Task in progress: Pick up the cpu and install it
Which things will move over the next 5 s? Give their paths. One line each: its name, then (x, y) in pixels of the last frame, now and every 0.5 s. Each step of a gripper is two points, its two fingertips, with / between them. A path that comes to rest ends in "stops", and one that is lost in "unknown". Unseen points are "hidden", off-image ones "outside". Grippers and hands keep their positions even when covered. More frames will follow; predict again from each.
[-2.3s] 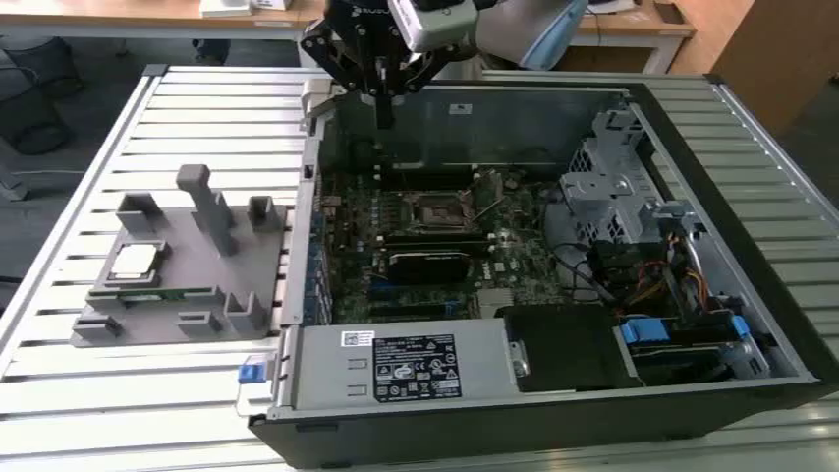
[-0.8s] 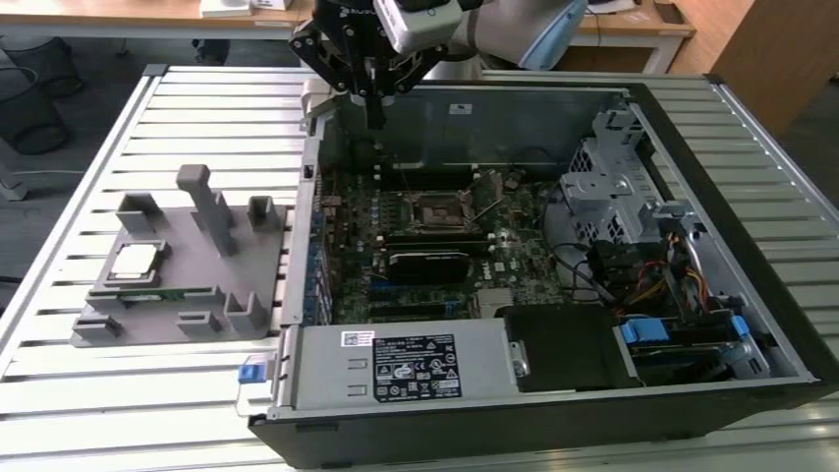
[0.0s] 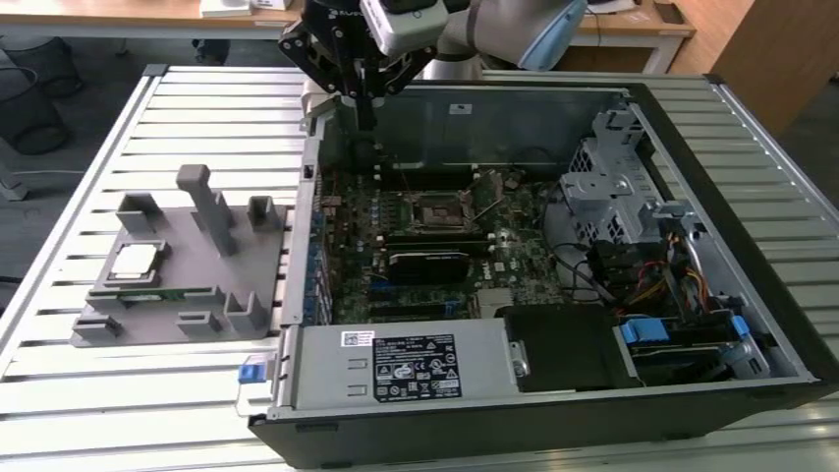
gripper: (368, 125)/(367, 125) (363, 125)/(363, 125) (359, 126)/(358, 126) (355, 126)/(354, 126) (350, 127)/(350, 127) (346, 128)/(345, 128) (340, 128)/(340, 128) (335, 129)/(335, 129) (329, 129)/(328, 129) (322, 129)/(321, 129) (317, 129)/(316, 129)

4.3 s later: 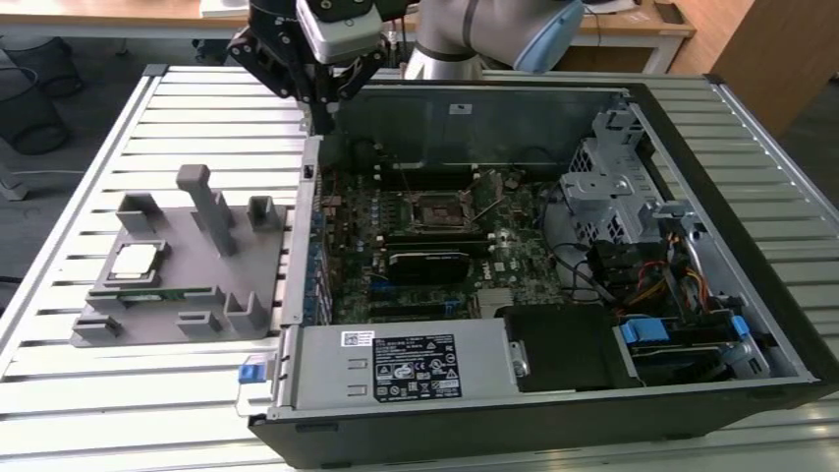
gripper: (324, 129)/(324, 129) (319, 129)/(318, 129) (314, 130)/(313, 130) (309, 130)/(308, 130) (305, 130)/(305, 130) (301, 130)/(300, 130) (297, 131)/(297, 130) (294, 131)/(293, 131) (290, 131)/(289, 131) (286, 132)/(286, 132) (282, 133)/(282, 133)

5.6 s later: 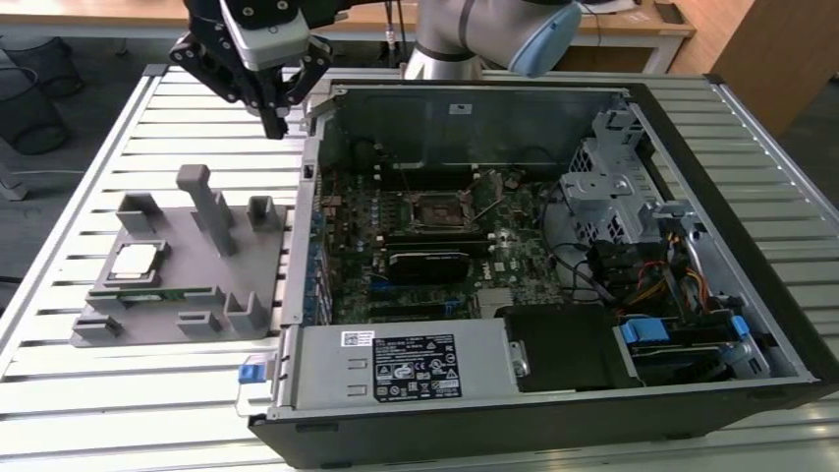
gripper: (278, 133)/(277, 133) (275, 134)/(274, 134) (272, 134)/(271, 134) (269, 135)/(268, 135) (266, 135)/(266, 135) (263, 135)/(263, 135) (260, 136)/(260, 136) (257, 136)/(257, 136) (254, 137)/(253, 137) stops

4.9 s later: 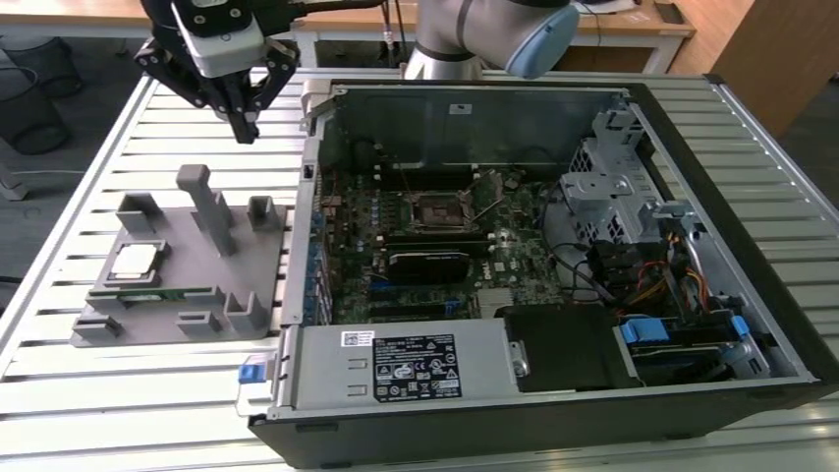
gripper: (248, 137)/(248, 137) (246, 138)/(245, 138) (242, 138)/(241, 138) (237, 139)/(236, 139) (232, 139)/(231, 139) (224, 139)/(223, 139) (218, 139)/(217, 139) (210, 139)/(210, 139) (203, 139)/(202, 139) (198, 140)/(197, 140) (192, 140)/(191, 140)

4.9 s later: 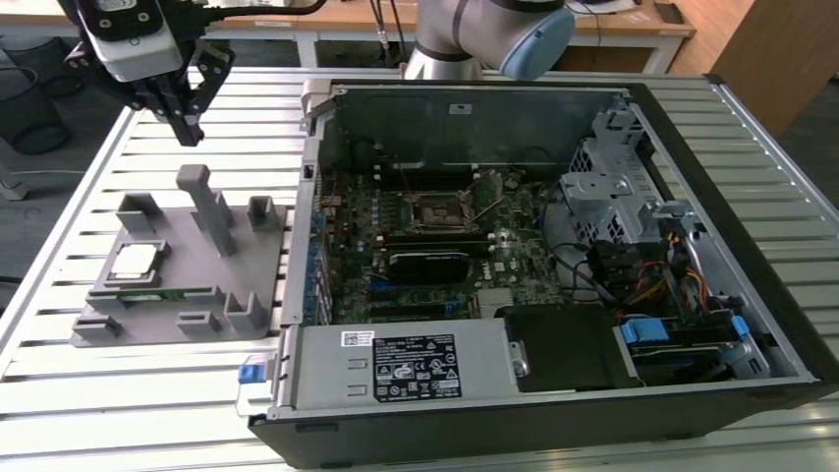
gripper: (193, 140)/(192, 140) (187, 140)/(187, 140) (183, 141)/(182, 141) (178, 141)/(177, 141) (173, 143)/(172, 143) (168, 145)/(168, 145) (164, 146)/(163, 146) (160, 148)/(159, 147) (156, 149)/(156, 149) (152, 150)/(151, 150) (147, 152)/(147, 152)

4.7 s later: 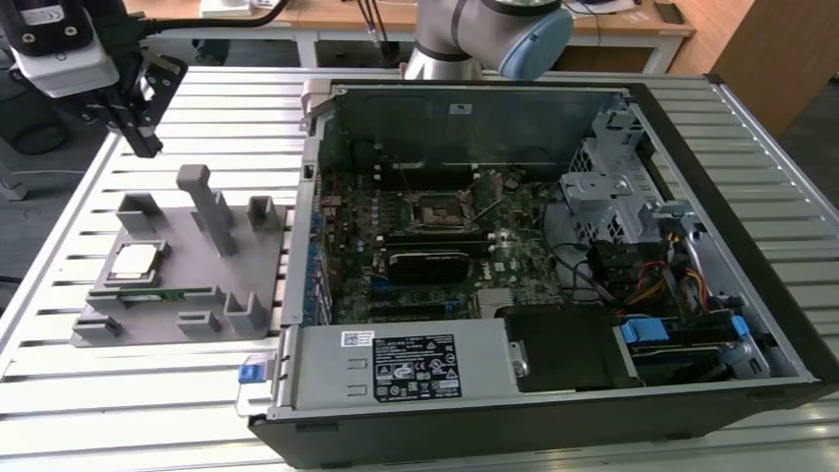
gripper: (150, 151)/(150, 151) (145, 153)/(145, 153) (141, 156)/(140, 156) (137, 159)/(137, 159) (134, 162)/(133, 162) (128, 163)/(127, 163) (119, 163)/(118, 163) (110, 164)/(110, 164) (100, 162)/(99, 162) (92, 158)/(91, 158) (84, 156)/(83, 156)

